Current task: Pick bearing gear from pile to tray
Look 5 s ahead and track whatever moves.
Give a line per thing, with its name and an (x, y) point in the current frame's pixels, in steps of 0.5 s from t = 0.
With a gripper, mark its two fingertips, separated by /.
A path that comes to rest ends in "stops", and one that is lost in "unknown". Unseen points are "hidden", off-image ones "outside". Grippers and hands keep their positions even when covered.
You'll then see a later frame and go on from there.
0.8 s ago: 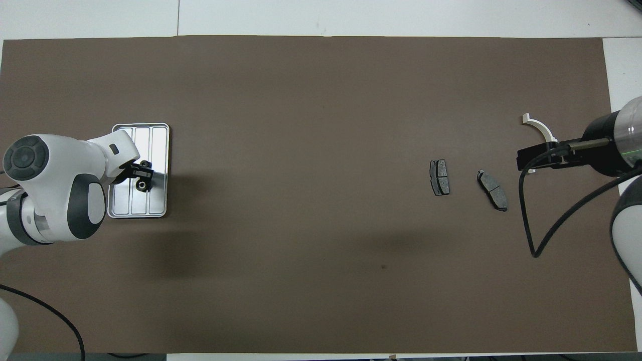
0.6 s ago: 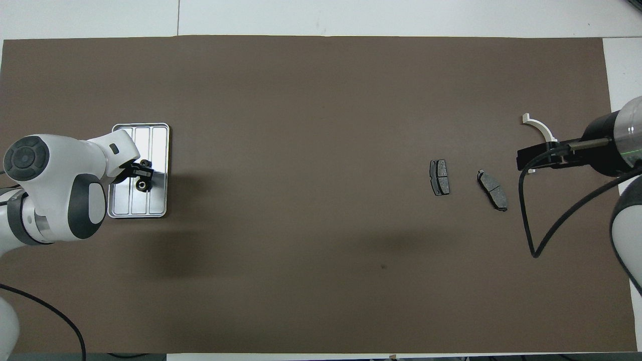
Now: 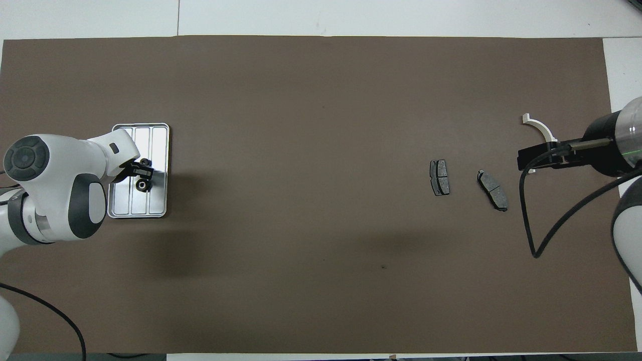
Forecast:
robot's left gripper: (145, 168)/(139, 166) (145, 165)/(139, 163) (145, 163)/(139, 161) (147, 162)/(137, 159) (149, 162)/(134, 159) (147, 167)/(128, 162) (133, 165)/(109, 160) (116, 156)/(90, 156) (76, 157)/(45, 158) (60, 168)/(7, 170) (59, 171)/(5, 173)
robot's right gripper: (580, 161)/(524, 165) (581, 161)/(525, 165) (581, 161)/(525, 165) (581, 161)/(525, 165) (581, 160)/(525, 164) (589, 160)/(533, 163) stops

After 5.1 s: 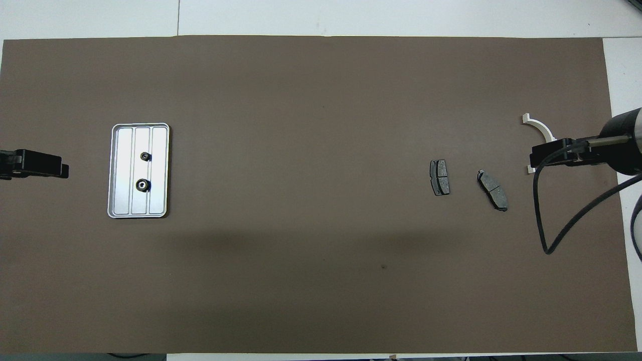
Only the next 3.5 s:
robot's left gripper: (61, 171)/(7, 173) (65, 169)/(11, 172) (56, 167)/(1, 171) (54, 163)/outside (52, 158)/outside (53, 158)/outside (53, 159)/outside (56, 171)/(1, 176)

